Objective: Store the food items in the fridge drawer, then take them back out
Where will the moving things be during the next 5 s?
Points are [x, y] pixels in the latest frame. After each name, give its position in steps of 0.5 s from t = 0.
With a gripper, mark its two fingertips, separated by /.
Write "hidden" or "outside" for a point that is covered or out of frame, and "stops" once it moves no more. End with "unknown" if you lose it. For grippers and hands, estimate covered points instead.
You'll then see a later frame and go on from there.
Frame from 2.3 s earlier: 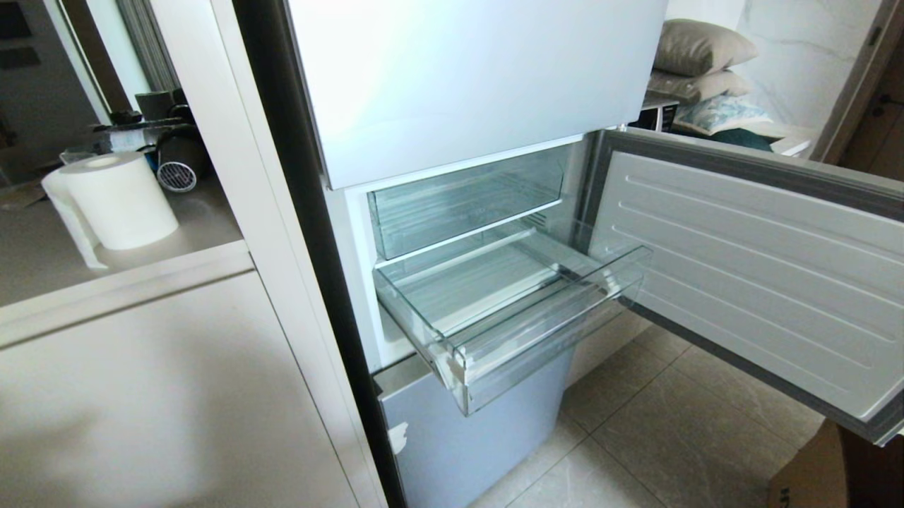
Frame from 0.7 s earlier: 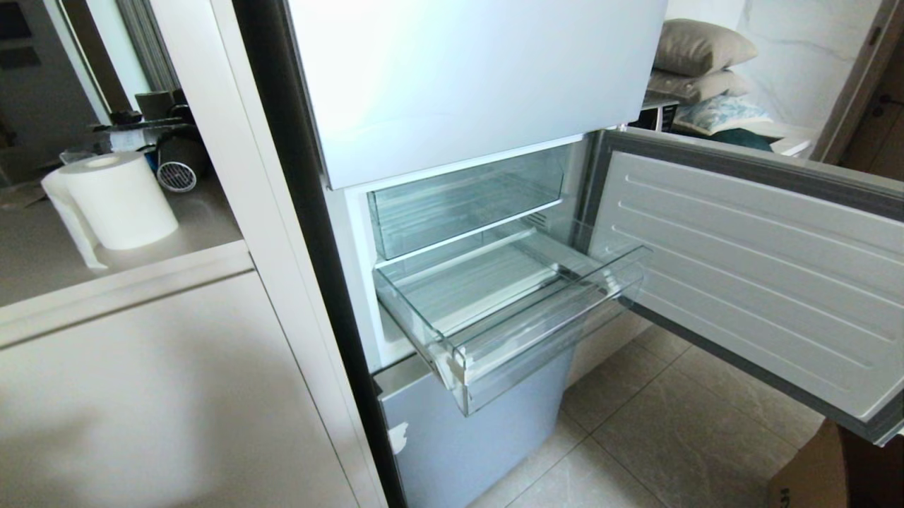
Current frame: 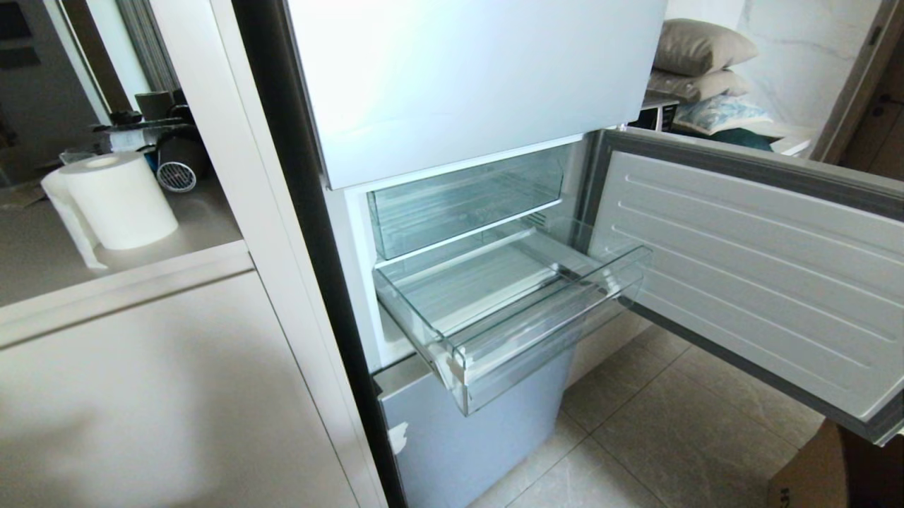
red apple: hidden hidden hidden hidden hidden [784, 299] [644, 277] [559, 254] [540, 266] [528, 285] [527, 292]
robot's right gripper: outside outside outside outside outside [737, 288]/[786, 292] [603, 269]/[642, 267] [530, 246]/[564, 243] [513, 248]/[546, 245] [506, 249]/[543, 243] [506, 248]/[550, 242]

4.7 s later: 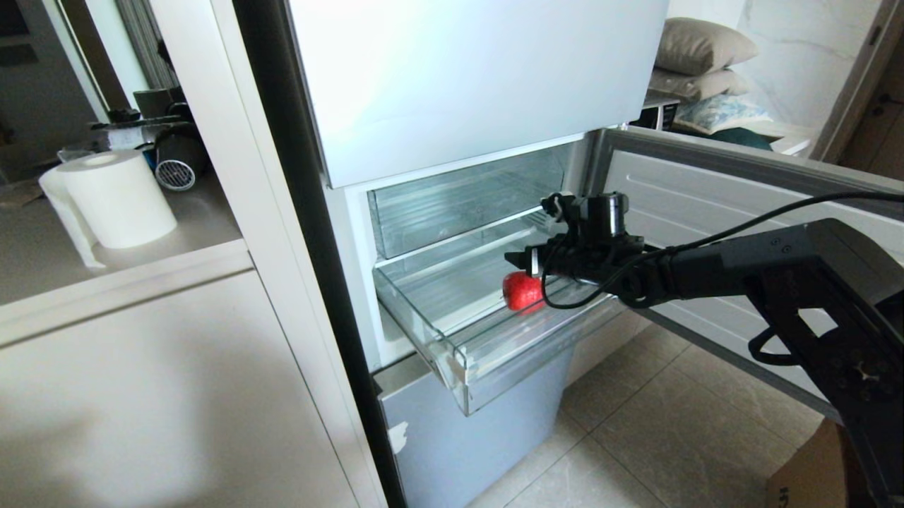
red apple: [524, 292] [528, 292] [534, 296] [541, 303] [539, 302] [543, 303] stops
robot's right gripper: [506, 251]/[546, 245] [510, 241]/[550, 236] [580, 216]/[583, 216] [772, 260]/[774, 260] outside outside outside outside outside outside outside

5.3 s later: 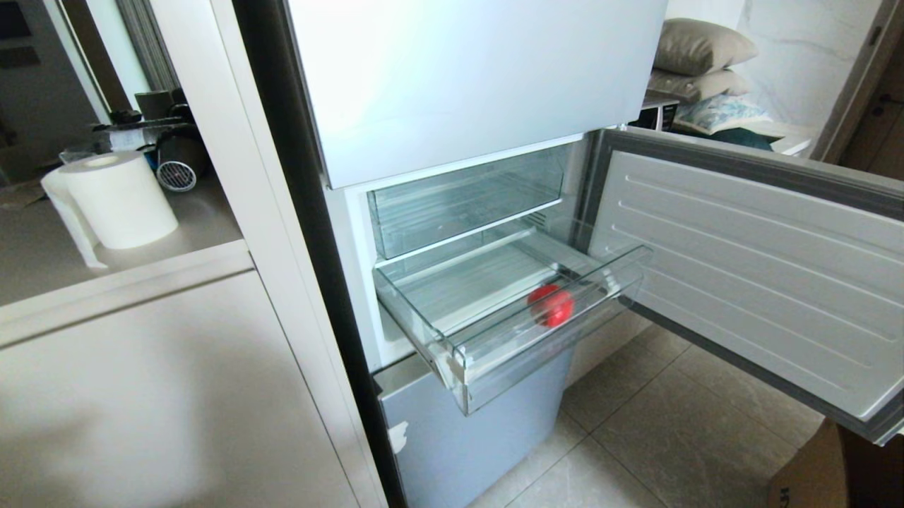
orange fruit: hidden hidden hidden hidden hidden hidden [807, 126] [636, 199] [479, 267] [469, 293] [468, 344]
robot's right gripper: outside outside outside outside outside outside [772, 104]/[825, 126] [549, 216]/[592, 220] [458, 263]/[497, 260] [445, 289]/[484, 285] [442, 275]/[491, 271]

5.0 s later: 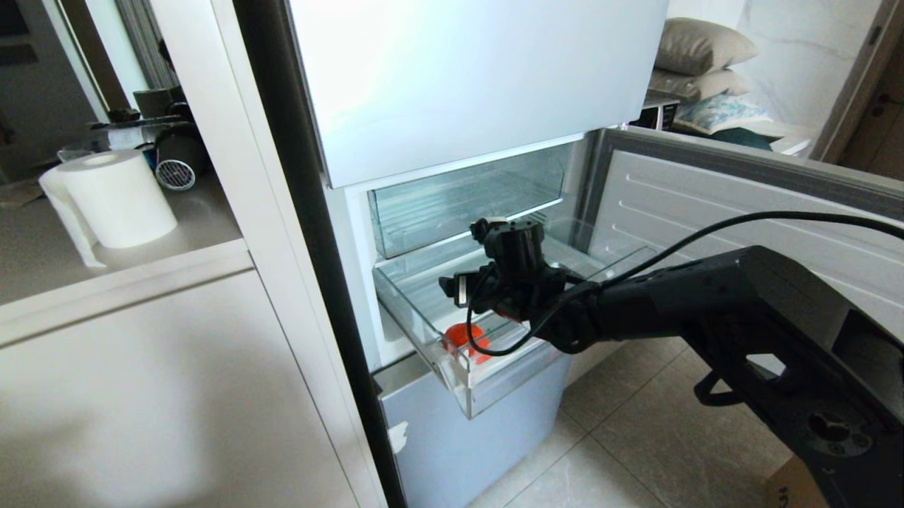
red apple: hidden [554, 308] [554, 308] [552, 307] [536, 298] [491, 265] [473, 252] stops
orange fruit: [468, 344] [476, 345] [472, 341] [469, 343] [455, 330] [417, 289] [402, 277] stops
clear plastic fridge drawer: [509, 308] [509, 308] [509, 308] [507, 307] [497, 299] [476, 279] [466, 269] stops
robot's right gripper: [442, 275]/[491, 271] [470, 270]/[521, 267] [586, 357]/[590, 356] [560, 375]/[562, 375] [521, 336]/[522, 336] [483, 289]/[484, 288] [470, 283]/[470, 283] [478, 320]/[479, 320] [599, 352]/[601, 352] [896, 361]/[899, 361] outside

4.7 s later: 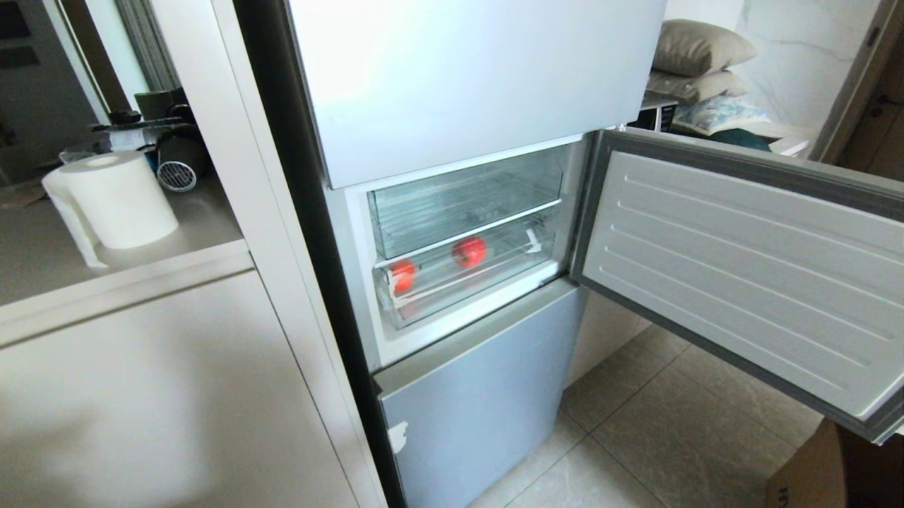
silver fridge door with white lining: [756, 268] [756, 268] [756, 268] [756, 268] [756, 268] [756, 268] [756, 268] [755, 275] [754, 286] [753, 297] [746, 308]

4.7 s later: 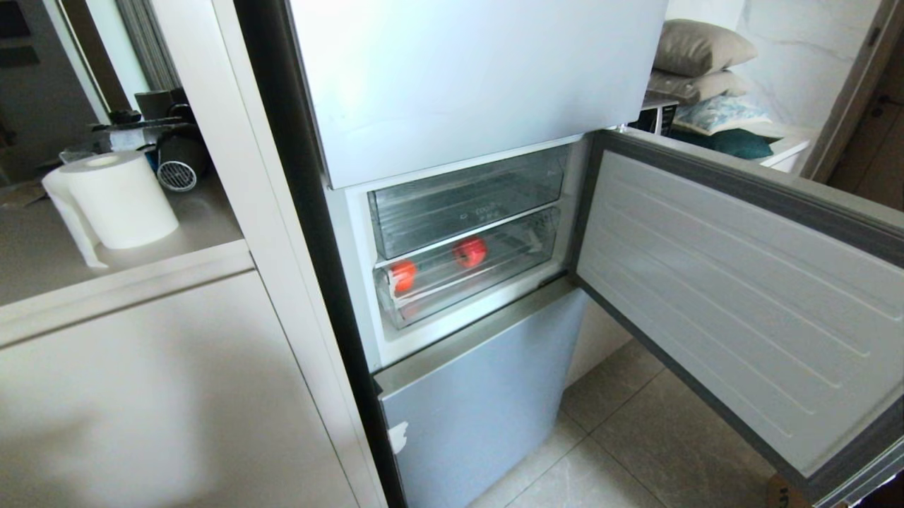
silver fridge door with white lining: [753, 301] [742, 312] [732, 324] [717, 332] [699, 337] [592, 324] [522, 284] [479, 257] stops
robot's right gripper: outside outside outside [873, 273]/[875, 273] [739, 283]/[740, 283] [649, 299]/[649, 299] [531, 236]/[532, 236] [486, 243]/[487, 244] [667, 254]/[669, 254] outside outside

